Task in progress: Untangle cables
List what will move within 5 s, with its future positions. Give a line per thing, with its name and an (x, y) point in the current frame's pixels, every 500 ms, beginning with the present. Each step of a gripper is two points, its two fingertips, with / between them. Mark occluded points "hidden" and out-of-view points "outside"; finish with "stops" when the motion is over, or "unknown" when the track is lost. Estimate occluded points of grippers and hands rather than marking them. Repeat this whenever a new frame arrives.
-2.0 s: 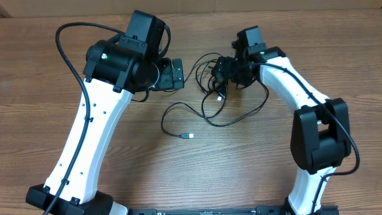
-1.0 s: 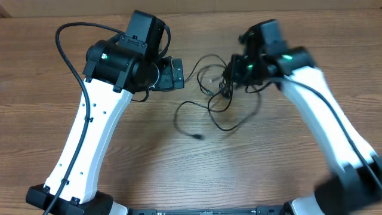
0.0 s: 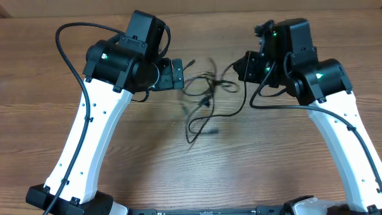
tangled black cables: (211, 99) (205, 100) (201, 104) (196, 108) (198, 108) (208, 105) (211, 105) (212, 107) (210, 108) (204, 108) (196, 109)
robot's left gripper: (143, 83)/(178, 78) (143, 83)/(178, 78) (143, 83)/(178, 78) (143, 83)/(178, 78) (143, 83)/(178, 78) (153, 80)/(186, 74) (171, 89)/(194, 90) (186, 82)/(207, 84) (195, 87)/(209, 87) (201, 87)/(201, 87) (185, 77)/(185, 77)
robot's right gripper: (235, 66)/(235, 66) (234, 68)/(234, 68) (218, 70)/(218, 70) (210, 75)/(210, 75) (209, 80)/(209, 80) (212, 77)/(212, 77) (213, 75)/(213, 75) (211, 76)/(211, 76) (211, 76)/(211, 76) (222, 73)/(222, 73) (267, 63)/(275, 67)

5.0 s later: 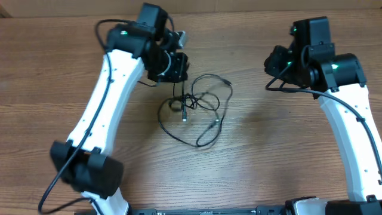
tangled black cables: (196, 109) (183, 99) (189, 92) (196, 92) (199, 94) (192, 95) (187, 96) stops
robot's left gripper: (185, 77)/(185, 77) (180, 66)/(180, 66) (192, 62)/(192, 62) (202, 63)/(202, 63) (201, 66)/(201, 66) (181, 62)/(182, 62) (187, 57)/(187, 57) (193, 58)/(193, 57) (194, 54)/(194, 53) (195, 53)/(195, 53) (184, 53)/(184, 53)
robot's right gripper: (267, 63)/(275, 67) (235, 71)/(247, 73) (213, 81)/(219, 78) (210, 77)/(222, 74) (206, 81)/(215, 80) (203, 82)/(209, 82) (196, 86)/(202, 85) (196, 90)/(200, 85) (195, 87)/(197, 83) (194, 84)/(194, 84) (197, 80)/(201, 78)

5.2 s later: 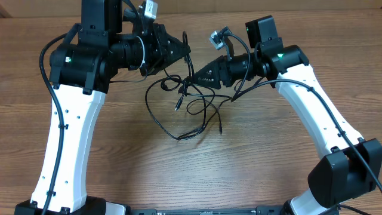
tangled black cables: (187, 96) (184, 101) (181, 102) (180, 100) (183, 95) (186, 88) (184, 87) (182, 88) (184, 89) (186, 91) (193, 81)
robot's left gripper: (188, 50)/(188, 49) (187, 49)/(187, 49) (169, 51)/(169, 51) (171, 49)/(171, 49) (177, 49)/(177, 49) (183, 48)/(183, 48) (165, 44)/(166, 44) (171, 47)/(172, 47) (173, 49)/(173, 49) (175, 56)/(179, 49) (144, 82)/(169, 68)
robot's right gripper: (192, 80)/(198, 74) (186, 85)/(192, 76) (206, 77)/(217, 74) (182, 94)/(192, 82) (184, 83)/(197, 71) (192, 76)/(192, 76) (216, 70)/(217, 70) (199, 67)/(212, 63) (188, 74)/(197, 65) (187, 70)/(187, 70) (191, 44)/(191, 44)

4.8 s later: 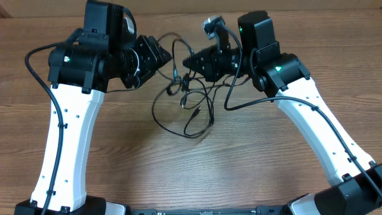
tangled black cables: (187, 91) (198, 70) (209, 68) (208, 69) (205, 72) (190, 83) (167, 99) (177, 95) (184, 90) (183, 100) (174, 94)
robot's left gripper: (155, 71)/(170, 57) (127, 77)/(160, 66) (160, 71)/(183, 73) (176, 74)/(181, 76) (158, 76)/(158, 76) (135, 81)/(135, 81) (101, 80)/(101, 80) (137, 34)/(138, 34) outside outside outside
robot's right gripper: (186, 63)/(186, 63) (204, 36)/(204, 36) (216, 33)/(216, 33) (216, 32)/(216, 32) (245, 31)/(245, 31) (275, 42)/(275, 42) (303, 36)/(313, 54) (247, 51)/(268, 62) (227, 62)/(250, 69) (221, 66)/(241, 71) (208, 80)/(215, 72)

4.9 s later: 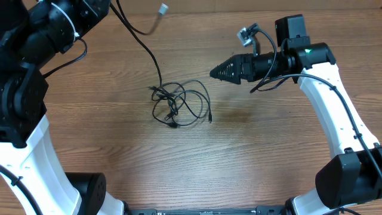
tangled black cables: (174, 93) (175, 96) (177, 97) (186, 88) (211, 66) (219, 76) (230, 73) (224, 78) (226, 78) (228, 75) (229, 75)
robot's left gripper: outside outside outside (113, 35)/(132, 16) (136, 41)/(163, 28) (166, 42)/(195, 45) (178, 52)/(205, 48) (195, 60)/(214, 48) (202, 67)/(219, 55) (205, 70)/(219, 59) (210, 64)/(215, 60)
robot's right gripper: (212, 76)/(222, 72) (178, 94)/(178, 70) (161, 83)/(162, 80) (185, 30)/(185, 30) outside outside outside outside outside outside outside

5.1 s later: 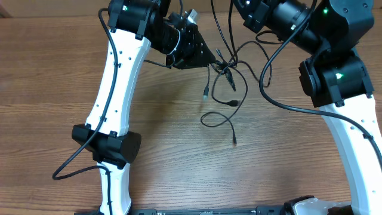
tangled black cables: (230, 75) (223, 76) (225, 76) (223, 74) (202, 69) (196, 81) (206, 86) (212, 82) (215, 77) (218, 72) (207, 74)
robot's left gripper: (208, 63)/(214, 59) (204, 66)/(216, 57) (204, 64)/(213, 57) (208, 59)/(208, 59) (158, 58)/(158, 58) (146, 56)/(146, 56) (142, 55)/(142, 55) (180, 18)/(180, 18) outside outside outside
robot's right gripper: outside outside outside outside outside outside outside outside/(350, 2) (260, 12)/(276, 20) (222, 40)/(241, 43) (232, 55)/(247, 56)

